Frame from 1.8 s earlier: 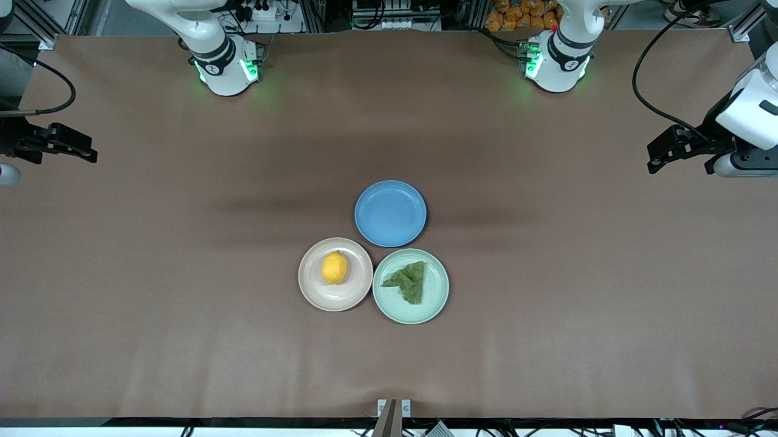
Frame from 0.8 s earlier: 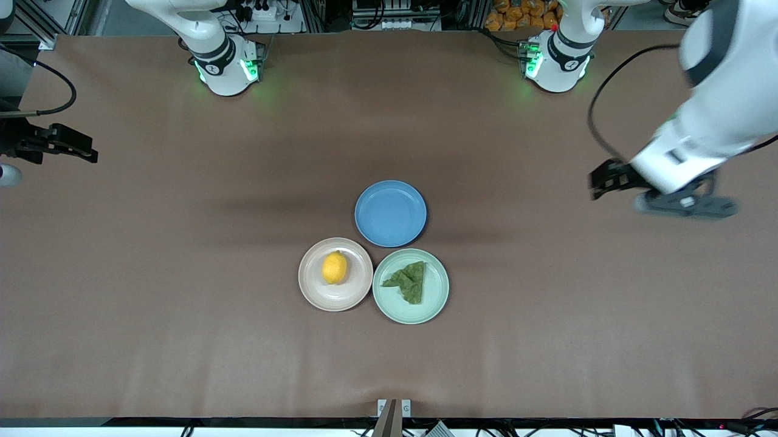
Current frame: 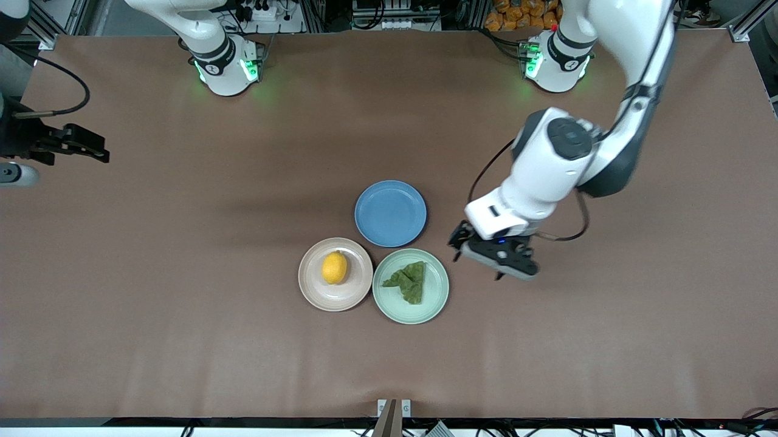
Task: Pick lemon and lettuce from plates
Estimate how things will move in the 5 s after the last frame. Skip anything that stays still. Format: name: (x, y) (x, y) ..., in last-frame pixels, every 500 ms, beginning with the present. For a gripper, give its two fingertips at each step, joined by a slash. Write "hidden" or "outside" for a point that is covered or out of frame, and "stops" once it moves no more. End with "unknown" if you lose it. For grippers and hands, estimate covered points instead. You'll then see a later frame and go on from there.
green lettuce leaf: (407, 282) (407, 282) (407, 282) (407, 282) (405, 285) (410, 293) (453, 295) (530, 278) (561, 275) (553, 290) (556, 288)
robot's left gripper: (455, 260)/(494, 276) (405, 272)/(436, 290) (394, 268)/(423, 285) (398, 271)/(422, 285) (405, 280)/(413, 284) (415, 290)/(416, 291) (451, 294)/(453, 294) (541, 272)/(543, 272) (567, 270)/(568, 270) (559, 282)/(572, 283) (593, 290)/(632, 293)
robot's right gripper: (58, 160)/(108, 158) (100, 169)/(149, 166) (185, 202)/(228, 201) (228, 224)/(267, 222) (266, 238)/(303, 238) (289, 249)/(324, 252) (308, 256)/(341, 260) (315, 256)/(348, 259) (317, 255)/(349, 258) (319, 256)/(350, 258) (318, 261)/(349, 264)

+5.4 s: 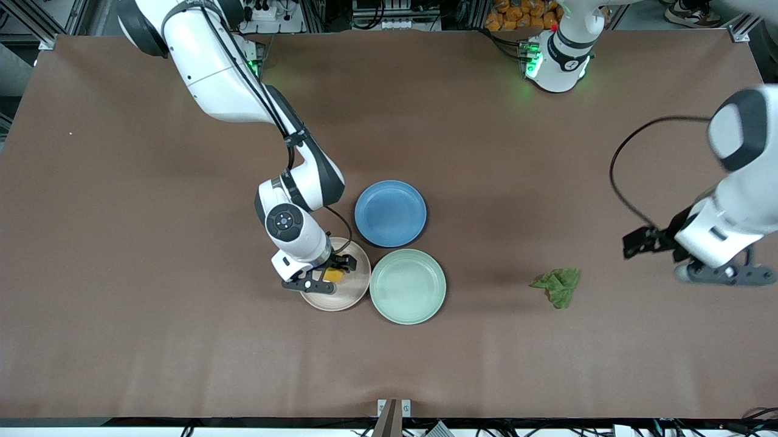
yellow lemon: (332, 268) (332, 268) (332, 268) (330, 268) (321, 270) (296, 272) (262, 277) (222, 280) (185, 281) (158, 278) (156, 257)
robot's left gripper: (627, 255)/(672, 257) (667, 214)/(717, 214) (671, 191)/(724, 190) (656, 178)/(709, 179) (655, 179)/(708, 180) (659, 180)/(712, 181) stops
robot's right gripper: (317, 266)/(348, 269) (318, 271)/(348, 274) (320, 271)/(350, 274) (325, 272)/(344, 274) (316, 273)/(336, 276) (289, 277)/(311, 279) (258, 281)/(280, 282) (217, 286)/(239, 285) (180, 286)/(204, 284) (155, 283)/(178, 281) (149, 254)/(172, 253)

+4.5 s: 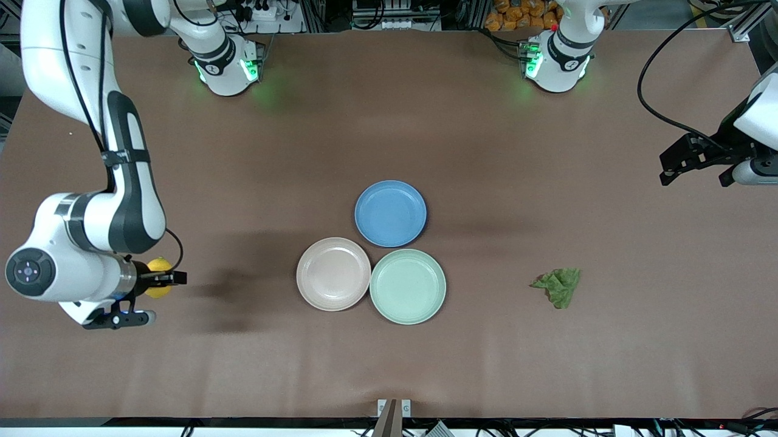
yellow lemon: (158, 278) (156, 256) (153, 234) (168, 237) (176, 244) stops
robot's right gripper: (154, 282)/(178, 281) (149, 254)/(172, 252) (151, 237)/(173, 236) (165, 244)/(185, 242) (172, 251)/(193, 249) (160, 252)/(192, 248) (133, 244)/(168, 240) (99, 219)/(139, 217) (56, 187)/(102, 186) (36, 157)/(85, 156) (48, 147)/(97, 148)

